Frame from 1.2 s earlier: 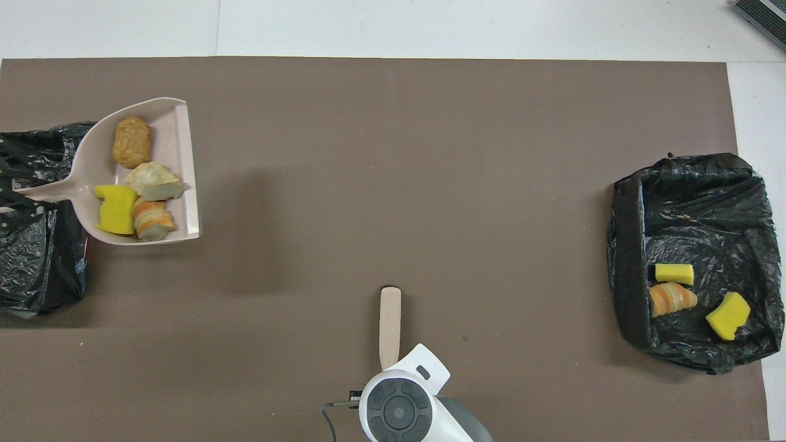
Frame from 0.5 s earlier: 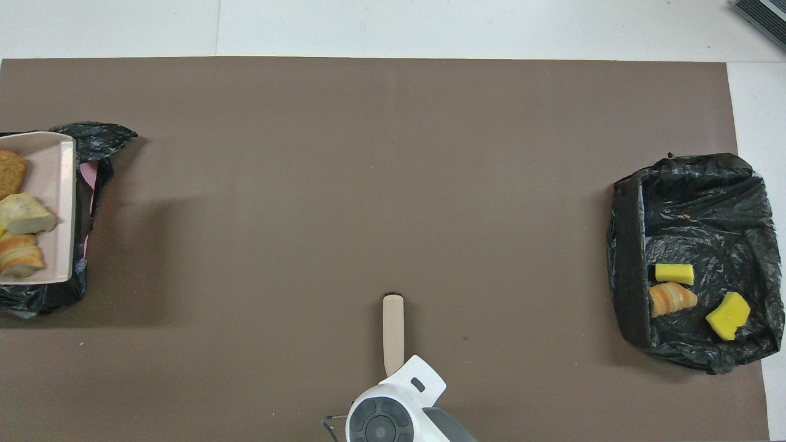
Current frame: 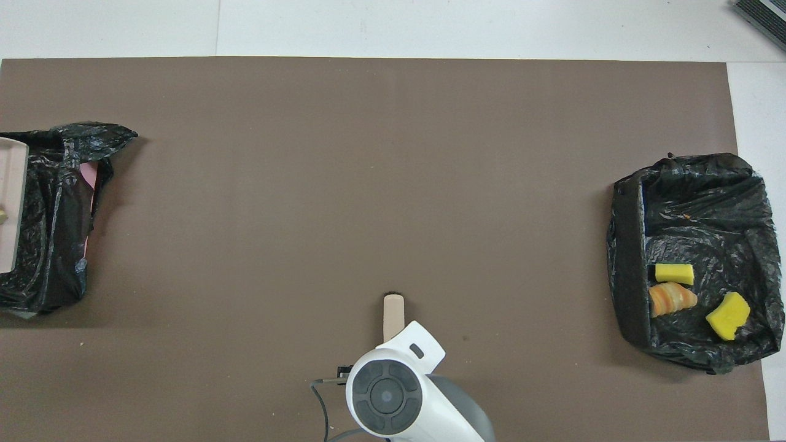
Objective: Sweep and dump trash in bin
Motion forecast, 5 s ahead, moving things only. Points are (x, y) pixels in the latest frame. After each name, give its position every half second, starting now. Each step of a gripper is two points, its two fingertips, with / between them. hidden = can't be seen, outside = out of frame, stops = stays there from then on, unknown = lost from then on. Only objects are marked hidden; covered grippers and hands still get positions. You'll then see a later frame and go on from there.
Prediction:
beige dustpan: (5, 205) (1, 203) hidden hidden (5, 201) (47, 187) (126, 174) (210, 163) (322, 157) (369, 171) (383, 180)
brown bread nugget: hidden hidden (1, 179) (26, 193) (26, 193) hidden hidden hidden (26, 193) stops
pale bread chunk: (0, 214) (2, 215) (13, 234) (12, 241) (12, 241) (12, 241) hidden hidden hidden (12, 241) (12, 241)
robot's left gripper: outside outside outside outside outside (19, 239)/(2, 224) (131, 243)/(112, 235) (239, 234)/(220, 230) (324, 236)/(306, 233) (377, 244)/(362, 242) (387, 231)/(350, 232)
robot's right gripper: (407, 374)/(359, 373) (441, 298)/(390, 296) (454, 269)/(404, 269) (541, 208)/(485, 208) (618, 196)/(554, 191) (711, 197)/(637, 195) outside/(725, 204) outside/(721, 215) stops

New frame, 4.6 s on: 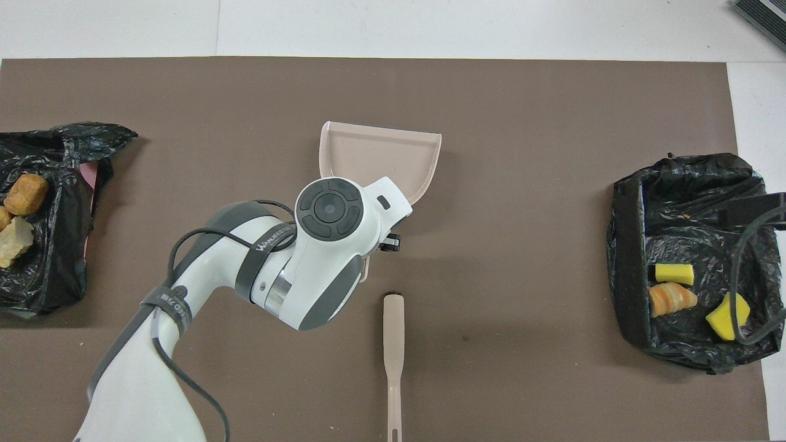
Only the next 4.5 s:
beige dustpan: (378, 173) (384, 181) (389, 188) stops
robot's left gripper: (383, 247)/(368, 246) (382, 225)/(338, 227) (314, 180)/(267, 191) (243, 159)/(195, 174) (168, 171)/(112, 172) (124, 183)/(58, 181) (94, 197)/(24, 198) (74, 210)/(4, 209) (67, 210)/outside (65, 217)/outside

